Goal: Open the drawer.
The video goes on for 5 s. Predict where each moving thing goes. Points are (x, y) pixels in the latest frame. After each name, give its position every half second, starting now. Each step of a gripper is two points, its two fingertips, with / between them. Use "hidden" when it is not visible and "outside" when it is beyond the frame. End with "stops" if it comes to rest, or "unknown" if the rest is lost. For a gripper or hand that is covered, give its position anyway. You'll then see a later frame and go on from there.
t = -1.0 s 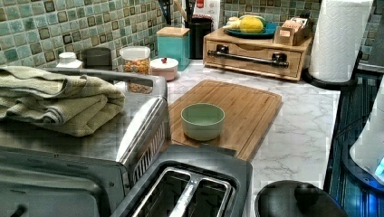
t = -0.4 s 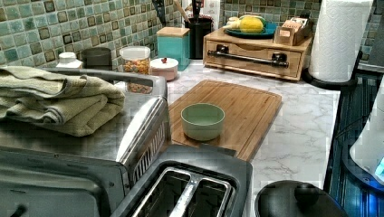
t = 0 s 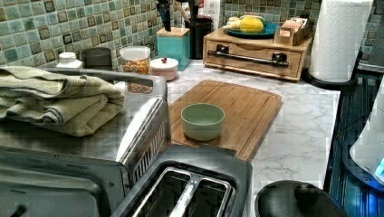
wooden drawer with black handle: (253, 58) (253, 58) (253, 58) (253, 58) (253, 58) (253, 58) (253, 58) (253, 58) (252, 59) (251, 61) (247, 64)
black robot gripper: (169, 32)/(193, 22) (190, 40)/(205, 28) (211, 46)/(223, 35) (228, 43)/(242, 32) (231, 45)/(245, 34) (227, 51)/(240, 39) (227, 60)/(240, 48) (229, 65)/(242, 54) (233, 72)/(244, 61) (233, 74)/(243, 64) (225, 79)/(237, 68)

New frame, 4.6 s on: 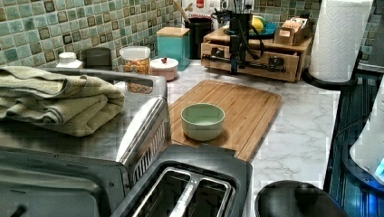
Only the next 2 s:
wooden drawer with black handle: (250, 61) (247, 65) (243, 68) (240, 71) (240, 71)
black robot gripper: (233, 74)/(242, 65) (223, 80)/(235, 69) (213, 86)/(228, 73) (205, 91)/(223, 77) (205, 91)/(223, 77)

